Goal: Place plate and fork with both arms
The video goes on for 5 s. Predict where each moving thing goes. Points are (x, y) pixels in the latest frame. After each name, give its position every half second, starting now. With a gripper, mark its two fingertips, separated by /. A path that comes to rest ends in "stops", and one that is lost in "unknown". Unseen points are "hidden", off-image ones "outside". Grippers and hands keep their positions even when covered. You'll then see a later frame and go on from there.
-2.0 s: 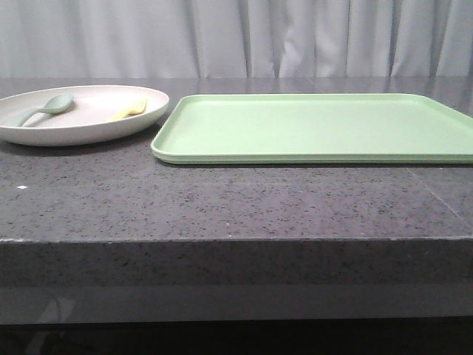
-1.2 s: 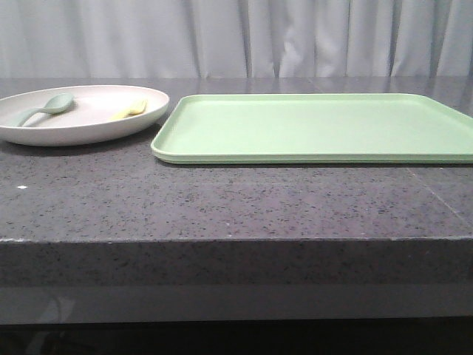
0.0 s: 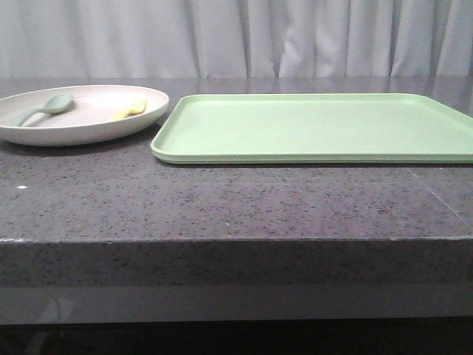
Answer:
pale pink plate: (78, 115) (78, 115) (78, 115) (78, 115) (78, 115) (78, 115) (77, 114) (73, 110) (70, 107) (101, 85) (182, 72)
yellow fork: (128, 111) (128, 111) (128, 111) (128, 111) (128, 111) (128, 111) (127, 110) (124, 107) (120, 105) (156, 80) (234, 69)
gray-green spoon: (41, 109) (41, 109) (41, 109) (41, 109) (41, 109) (41, 109) (41, 109) (37, 105) (34, 101) (65, 79) (143, 65)
robot's left gripper: outside outside outside outside outside outside outside/(1, 107) outside outside outside (107, 74)/(109, 73)

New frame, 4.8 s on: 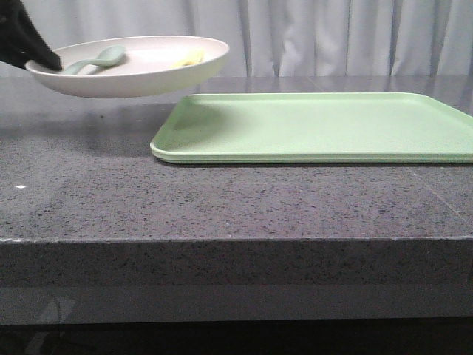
pale pink plate: (128, 67) (246, 78) (293, 96) (292, 105) (290, 112) stops
yellow fork: (187, 61) (290, 79) (329, 98) (328, 106) (326, 112) stops
gray-green spoon: (94, 61) (201, 70) (244, 88) (245, 97) (244, 105) stops
robot's left gripper: (50, 71)/(52, 69) (161, 69)/(163, 68) (208, 97)/(210, 96) (207, 108)/(209, 107) (198, 111)/(220, 100) (159, 33)/(184, 24) outside outside stops
robot's right gripper: outside outside outside outside outside outside outside outside outside outside (344, 27)/(381, 31)

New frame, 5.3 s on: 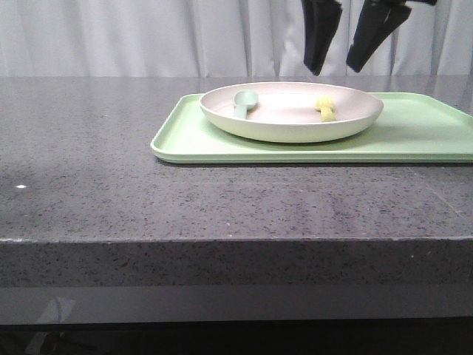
yellow fork: (326, 112) (326, 112) (327, 112) (326, 112) (325, 112) (336, 96) (384, 62) (428, 99) (441, 127) stops
robot's right gripper: (328, 60)/(365, 63) (319, 88)/(352, 92) (326, 103)/(359, 106) (322, 112)/(353, 116) (328, 113)/(341, 115) (333, 95)/(346, 97) (392, 48)/(405, 50) (440, 96)/(455, 98) (438, 124)/(465, 126) (434, 62)/(465, 64) outside

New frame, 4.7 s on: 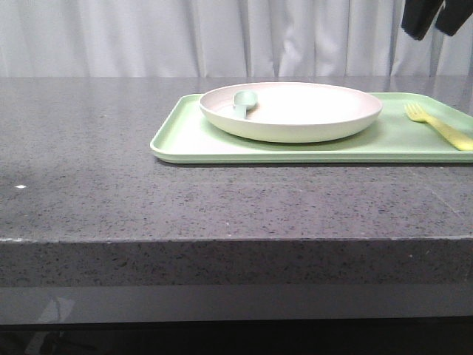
robot's right gripper: (431, 27)/(465, 29) outside outside outside outside outside outside stops

